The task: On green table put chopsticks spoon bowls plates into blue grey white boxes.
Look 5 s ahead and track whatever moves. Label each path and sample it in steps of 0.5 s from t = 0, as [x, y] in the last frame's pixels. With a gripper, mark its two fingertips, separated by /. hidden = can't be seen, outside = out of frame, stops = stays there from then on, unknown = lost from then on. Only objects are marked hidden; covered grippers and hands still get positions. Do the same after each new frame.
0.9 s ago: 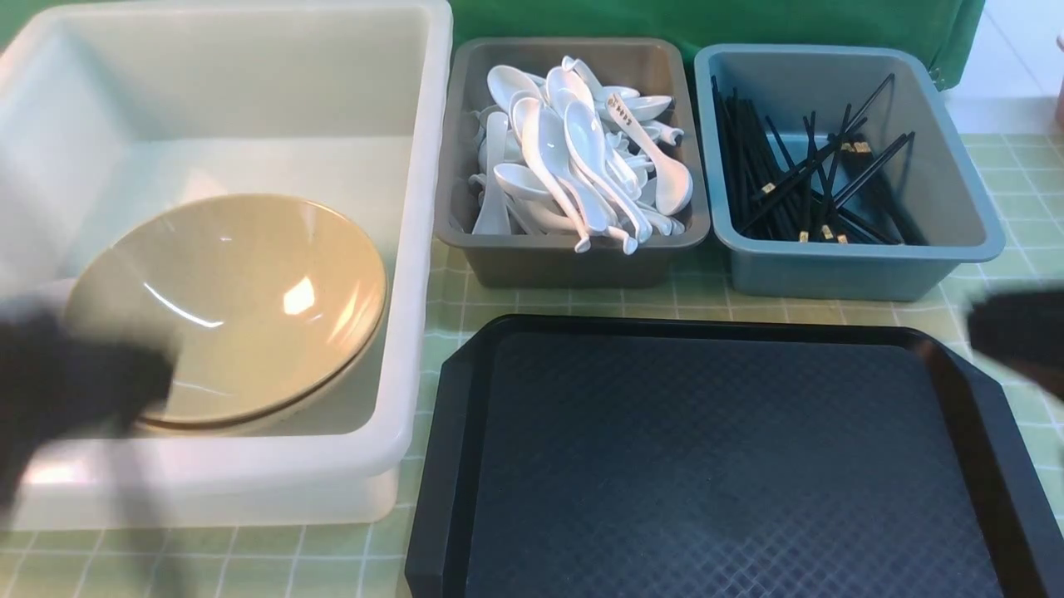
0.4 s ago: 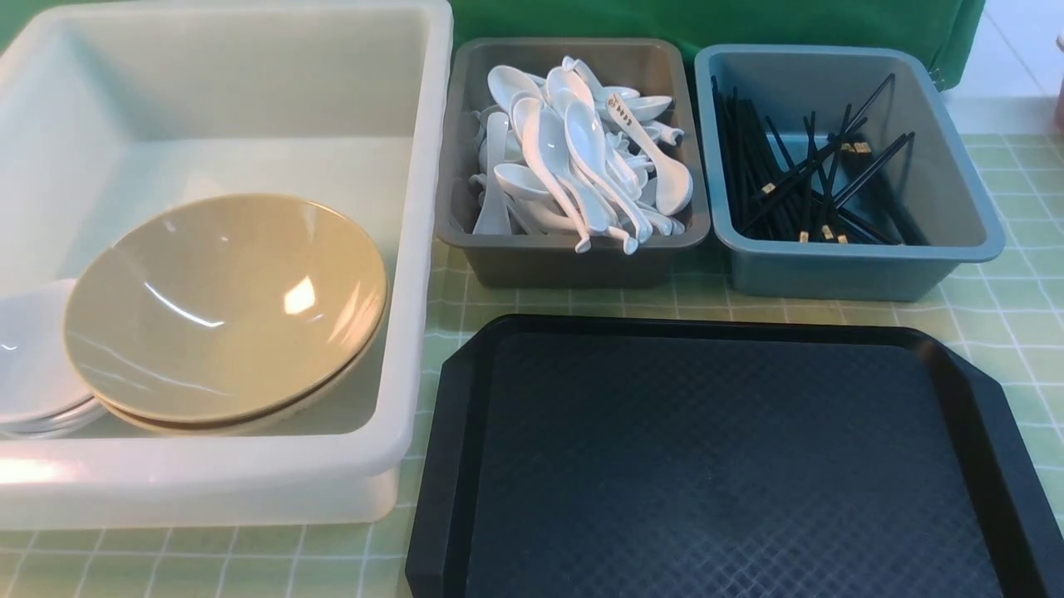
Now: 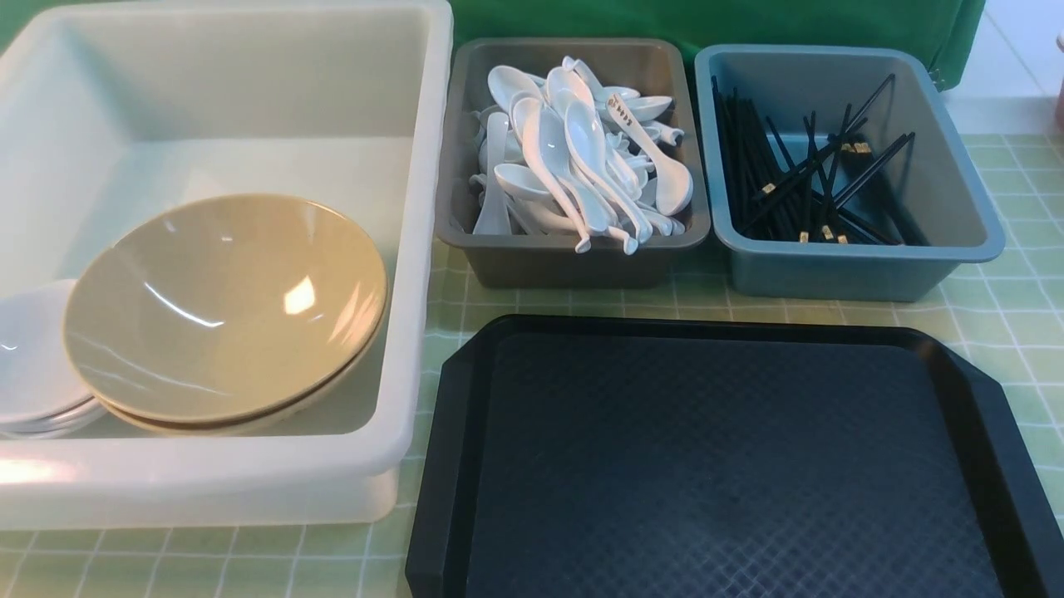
robot's left gripper: outside [68, 475]/[68, 475] [116, 538]/[116, 538] [102, 529]/[102, 529] stops

